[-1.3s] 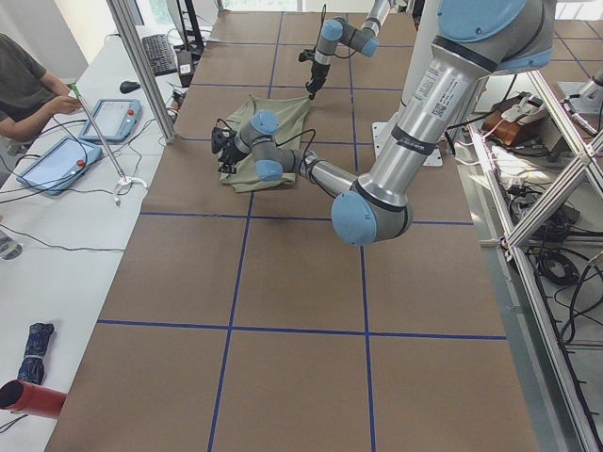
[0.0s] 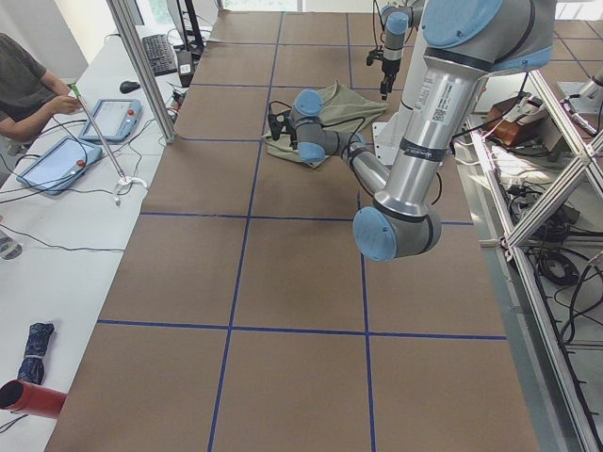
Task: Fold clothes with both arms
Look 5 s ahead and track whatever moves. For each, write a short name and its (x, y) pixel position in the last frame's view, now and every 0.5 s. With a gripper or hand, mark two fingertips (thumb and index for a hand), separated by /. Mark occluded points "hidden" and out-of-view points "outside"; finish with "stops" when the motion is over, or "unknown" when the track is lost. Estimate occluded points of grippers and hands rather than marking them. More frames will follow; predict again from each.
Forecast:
olive green shirt: (320, 122) (320, 123) (320, 124) (319, 124) (316, 124) (303, 132) (282, 140) (267, 146) stops
robot's left gripper: (289, 145)/(286, 131) (319, 158)/(314, 145) (324, 167)/(319, 155) (320, 168)/(315, 156) (309, 164)/(308, 162) (262, 161)/(261, 160) (210, 152)/(210, 151) (227, 157)/(226, 144) (242, 153)/(240, 140) (244, 158)/(242, 145) (244, 160)/(242, 147)
robot's right gripper: (385, 100)/(389, 94) (347, 92)/(357, 86) (331, 92)/(341, 85) (325, 90)/(336, 84) (322, 92)/(333, 85) (321, 91)/(331, 85) (319, 91)/(330, 85) (316, 100)/(327, 94) (325, 113)/(324, 102) (326, 119)/(321, 113) (326, 124)/(320, 118)

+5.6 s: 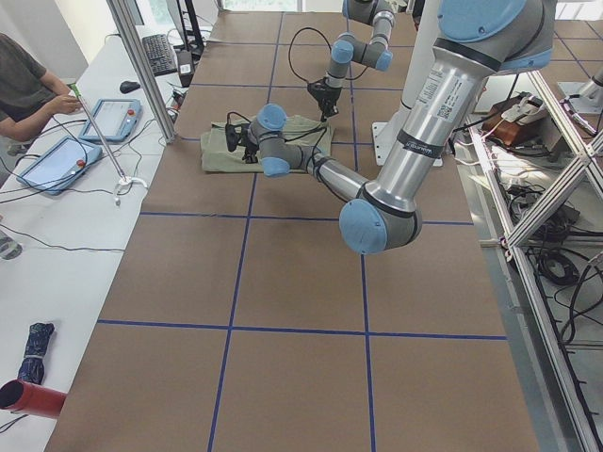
robot's left gripper: (244, 159)/(242, 146) (245, 158)/(242, 144) (245, 158)/(242, 144) (245, 157)/(243, 144) (245, 157)/(243, 144) (245, 158)/(243, 145) (245, 158)/(243, 145) (246, 159)/(243, 145) (253, 154)/(250, 141) (297, 146)/(292, 134) (330, 161)/(325, 150)
robot's right gripper: (323, 122)/(323, 122) (324, 115)/(324, 115) (331, 114)/(331, 113) (332, 115)/(331, 111) (329, 120)/(332, 112) (324, 127)/(332, 121) (325, 128)/(332, 124) (326, 127)/(327, 127) (322, 122)/(323, 122) (326, 116)/(327, 116) (328, 113)/(329, 113)

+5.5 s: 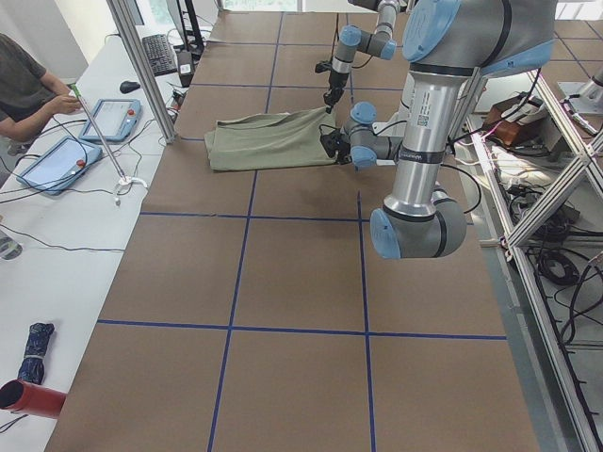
olive green shirt: (274, 140) (275, 140) (277, 140) (278, 139) (281, 138) (284, 137) (288, 136) (296, 132) (289, 133) (282, 134) (274, 135)
human hand on the left: (78, 100)/(82, 105) (65, 90)/(70, 94) outside outside outside outside outside outside outside outside outside
robot's left gripper: (336, 164)/(331, 154) (336, 158)/(334, 154) (336, 156)/(336, 156) (341, 162)/(336, 153) (347, 160)/(342, 153) (346, 155)/(345, 154) (353, 144)/(352, 144) (356, 120)/(356, 120) (315, 115)/(315, 115) (283, 132)/(282, 132) (261, 147)/(260, 146)
robot's right gripper: (328, 113)/(329, 113) (328, 113)/(329, 113) (330, 112)/(330, 112) (332, 111)/(332, 111) (332, 111)/(333, 111) (332, 111)/(333, 111) (343, 107)/(343, 107) (343, 89)/(344, 89) (309, 92)/(310, 92) (278, 101)/(279, 101) (262, 111)/(263, 110)

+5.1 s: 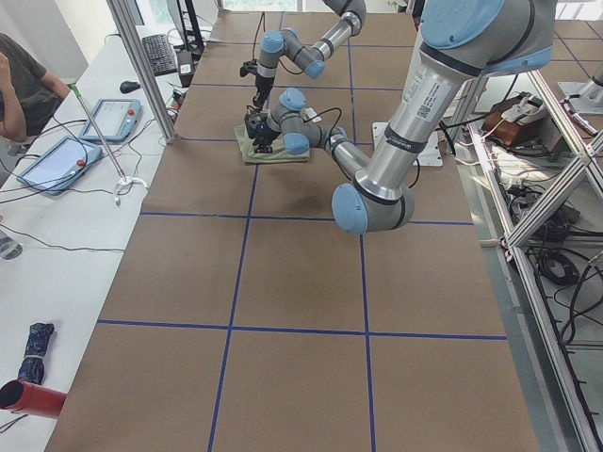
robot's left gripper: (257, 149)/(257, 147) (248, 156)/(246, 146) (248, 152)/(247, 142) (246, 151)/(245, 141) (245, 152)/(245, 142) (246, 153)/(245, 142) (246, 157)/(245, 147) (244, 183)/(246, 172) (235, 230)/(242, 217) (238, 271)/(249, 252) (231, 289)/(248, 261)
robot's right gripper: (259, 111)/(260, 110) (242, 103)/(246, 96) (253, 107)/(258, 99) (271, 119)/(271, 119) (266, 124)/(266, 124) (243, 114)/(243, 114) (234, 95)/(234, 95) (250, 66)/(250, 66) (267, 34)/(267, 33) (282, 20)/(282, 15) (285, 18)/(284, 10)

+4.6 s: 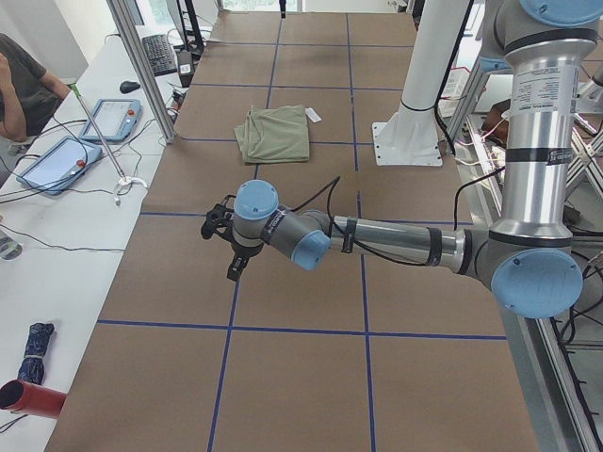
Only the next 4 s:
robot's left gripper: (237, 275)/(249, 252) (232, 293)/(249, 264) (241, 305)/(256, 275) (250, 298)/(259, 266) (243, 304)/(252, 272) (235, 301)/(245, 270) (245, 305)/(252, 274) (256, 308)/(259, 276) (257, 309)/(260, 277)
robot's right gripper: (284, 19)/(283, 11) (285, 18)/(285, 10) (289, 18)/(289, 8) (296, 20)/(297, 12) stops

